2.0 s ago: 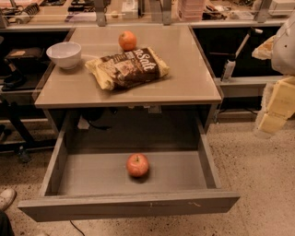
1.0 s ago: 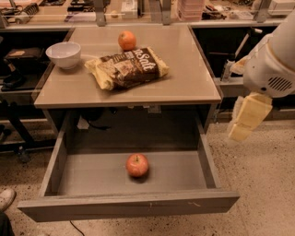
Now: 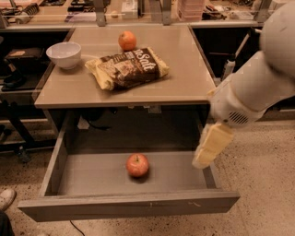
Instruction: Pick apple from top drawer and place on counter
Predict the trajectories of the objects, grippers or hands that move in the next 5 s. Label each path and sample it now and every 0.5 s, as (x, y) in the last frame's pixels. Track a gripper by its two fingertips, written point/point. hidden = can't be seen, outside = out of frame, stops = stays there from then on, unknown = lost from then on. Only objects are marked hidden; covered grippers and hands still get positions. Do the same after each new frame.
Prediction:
robot gripper: (199, 165)/(208, 97) (179, 177)/(188, 111) (159, 188)/(168, 126) (151, 181)/(162, 125) (138, 176)/(151, 125) (134, 176)/(149, 130) (132, 178)/(149, 134) (132, 180)/(148, 136) (130, 182)/(147, 139) (128, 184)/(146, 141) (126, 187)/(144, 145)

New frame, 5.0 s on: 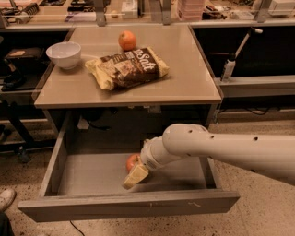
red apple: (137, 165) (137, 165) (138, 163) (140, 161) (146, 155) (153, 142) (167, 122) (179, 101) (186, 84) (189, 77) (189, 76)
robot gripper: (126, 187)/(144, 145) (127, 183)/(141, 150) (129, 178)/(138, 153) (131, 176)/(140, 151) (136, 170)/(147, 145) (142, 156)/(154, 132) (155, 136)/(168, 112) (166, 115)/(180, 91) (174, 98)/(187, 74) (177, 90)/(189, 67) (178, 88)/(190, 66)

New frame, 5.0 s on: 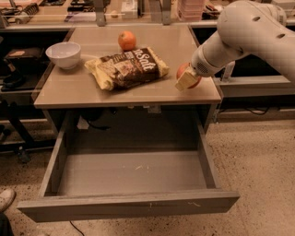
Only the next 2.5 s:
robot gripper: (178, 88)/(190, 66) (179, 92)/(190, 70) (179, 92)/(190, 71) (179, 93)/(191, 69) (177, 96)/(193, 66) (176, 99)/(195, 63)

